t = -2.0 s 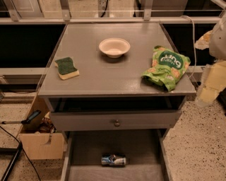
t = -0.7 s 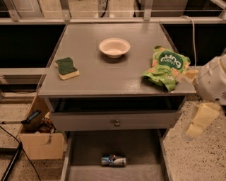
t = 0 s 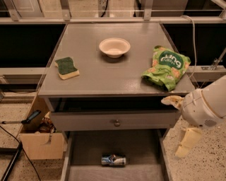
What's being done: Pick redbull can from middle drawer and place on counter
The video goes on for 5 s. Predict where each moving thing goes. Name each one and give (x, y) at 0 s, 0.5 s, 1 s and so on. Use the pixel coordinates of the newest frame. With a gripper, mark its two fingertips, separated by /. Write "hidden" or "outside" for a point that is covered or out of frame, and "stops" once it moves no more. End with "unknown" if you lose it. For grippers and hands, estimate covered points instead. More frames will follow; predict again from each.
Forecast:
robot gripper with yellow fingers: (161, 101)/(178, 157) (161, 105)/(176, 162) (154, 115)/(166, 172) (147, 131)/(155, 180) (145, 141)/(150, 180) (144, 144)/(145, 180) (146, 143)/(143, 180) (140, 140)/(136, 177) (133, 138)/(129, 173) (128, 135)/(123, 170) (126, 134)/(121, 168)

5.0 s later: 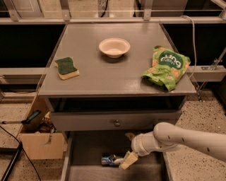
blue and silver Red Bull can: (114, 159) (114, 159) (114, 159) (114, 159) (114, 159) (113, 160) (113, 163) (113, 163) (116, 164) (120, 166) (128, 160)
robot gripper with yellow fingers: (126, 134)/(121, 168) (125, 138)/(121, 171) (125, 141)/(121, 175) (124, 145)/(121, 179) (122, 149)/(120, 177) (120, 153)/(118, 173) (119, 156)/(118, 169) (119, 156)/(118, 169) (122, 157)/(121, 171) (127, 159)/(126, 174) (135, 152)/(135, 169)

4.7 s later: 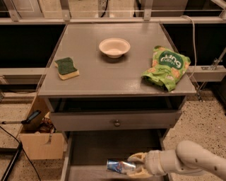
blue and silver Red Bull can: (121, 167) (132, 157) (136, 149) (136, 143) (131, 132) (122, 107) (113, 87) (105, 73) (105, 69) stops
robot gripper with yellow fingers: (128, 159)/(127, 175) (139, 149)/(139, 166) (143, 140)/(144, 158) (144, 133)/(144, 152) (138, 121)/(140, 140) (129, 95)/(132, 112) (120, 75)/(124, 91) (112, 62)/(115, 76) (111, 59)/(114, 72) stops

